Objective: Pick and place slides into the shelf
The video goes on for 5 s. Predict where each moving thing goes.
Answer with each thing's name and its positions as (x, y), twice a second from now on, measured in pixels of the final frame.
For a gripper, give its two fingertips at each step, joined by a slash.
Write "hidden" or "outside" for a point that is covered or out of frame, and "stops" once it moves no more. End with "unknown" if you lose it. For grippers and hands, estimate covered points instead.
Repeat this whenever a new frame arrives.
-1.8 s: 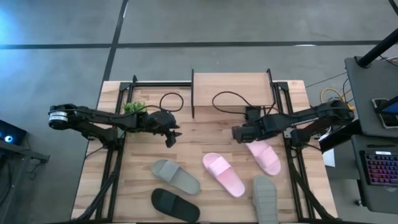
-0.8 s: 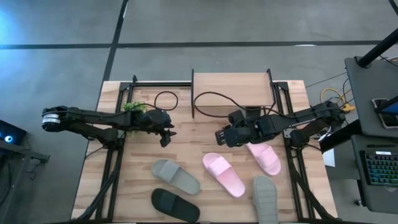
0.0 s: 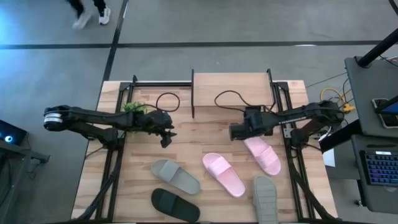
black slide: (252, 114) (252, 113) (252, 110) (252, 108) (253, 108) (252, 107) (249, 106) stops
robot's right gripper: (248, 129)/(248, 129) (248, 129)/(248, 129) (247, 125)/(247, 125) (249, 123)/(249, 123) (255, 120)/(255, 120) (248, 121)/(248, 121) (244, 119)/(245, 119) (244, 116)/(249, 115) (242, 126)/(247, 124) (235, 134)/(235, 134) (225, 145)/(225, 145)

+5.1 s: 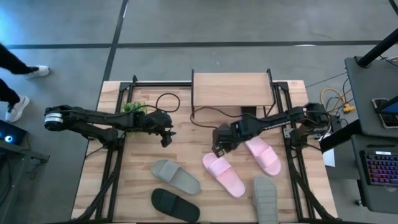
black slide: (175, 205) (175, 205) (175, 205) (175, 205) (175, 205) (175, 205) (175, 205) (175, 205) (176, 205) (180, 201) (195, 186)
gray slide: (176, 177) (176, 177) (176, 177) (176, 177) (176, 177) (176, 177) (176, 177) (176, 177) (176, 177) (177, 175) (181, 170)
robot's left gripper: (173, 127)/(175, 133) (173, 127)/(175, 133) (174, 134)/(176, 139) (181, 135)/(183, 138) (175, 143)/(176, 146) (162, 154)/(161, 159) (157, 159)/(155, 165) (154, 160)/(152, 166) stops
robot's right gripper: (224, 150)/(224, 150) (220, 156)/(220, 156) (212, 156)/(212, 156) (210, 162)/(210, 162) (201, 176)/(204, 174) (189, 191)/(193, 191) (170, 206)/(175, 206) (172, 204)/(177, 204) (167, 198)/(172, 198) (170, 199)/(171, 199) (191, 184)/(191, 184)

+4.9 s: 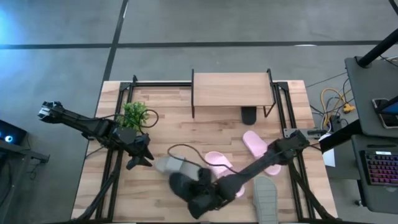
black slide: (192, 190) (208, 168) (219, 150) (223, 143) (227, 139) stops
robot's left gripper: (153, 160)/(152, 166) (153, 160)/(152, 166) (153, 160)/(152, 165) (154, 160)/(153, 166) (155, 160)/(154, 165) (155, 160)/(154, 165) (155, 160)/(154, 165) (157, 156)/(157, 162) (161, 142)/(164, 147) (165, 143)/(167, 148) (167, 144)/(169, 149)
robot's right gripper: (187, 185)/(187, 186) (199, 165)/(199, 165) (212, 139)/(212, 139) (216, 135)/(216, 135) (223, 132)/(223, 132) (225, 133)/(230, 136) (219, 142)/(225, 138) (229, 144)/(230, 139) (228, 141)/(228, 136) (227, 138)/(227, 133) (225, 137)/(225, 132)

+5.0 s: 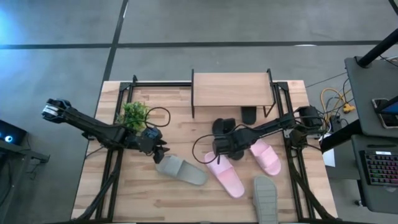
black slide: (228, 139) (230, 133) (231, 127) (232, 124) (232, 124) (232, 120) (232, 117) (233, 114) (233, 111) stops
robot's left gripper: (167, 144)/(169, 149) (167, 144)/(169, 149) (167, 144)/(169, 149) (167, 144)/(169, 149) (167, 144)/(169, 150) (167, 144)/(169, 150) (167, 145)/(170, 150) (167, 145)/(170, 150) (167, 145)/(170, 150) (172, 144)/(175, 149) (176, 137)/(179, 140)
robot's right gripper: (225, 137)/(225, 132) (230, 124)/(230, 124) (237, 117)/(237, 116) (236, 120)/(237, 116) (236, 124)/(238, 118) (237, 154)/(237, 154) (231, 144)/(231, 144) (232, 127)/(232, 126) (235, 137)/(235, 137) (244, 155)/(245, 155) (239, 144)/(239, 144)

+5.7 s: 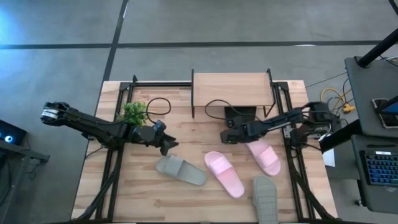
robot's left gripper: (176, 140)/(178, 143) (176, 140)/(178, 144) (176, 140)/(178, 144) (176, 140)/(178, 143) (176, 139)/(179, 143) (179, 144)/(181, 147) (183, 148)/(186, 151) (184, 147)/(186, 151) (184, 147)/(186, 151) (186, 144)/(188, 148) (187, 134)/(188, 139)
robot's right gripper: (232, 133)/(232, 133) (231, 126)/(231, 126) (229, 134)/(229, 134) (225, 149)/(225, 148) (229, 165)/(230, 165) (231, 169)/(235, 165) (233, 152)/(236, 149) (241, 136)/(245, 133) (245, 141)/(248, 139) (247, 137)/(250, 136) (257, 126)/(259, 125)

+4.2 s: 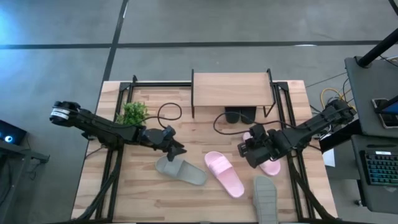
robot's left gripper: (184, 147)/(186, 151) (187, 139)/(189, 143) (187, 135)/(188, 139) stops
robot's right gripper: (246, 141)/(249, 139) (253, 131)/(256, 130) (259, 116)/(259, 116) (279, 89)/(279, 89) (283, 86)/(283, 86) (276, 85)/(277, 85) (269, 86)/(275, 86) (268, 88)/(273, 87) (269, 88)/(272, 87) stops

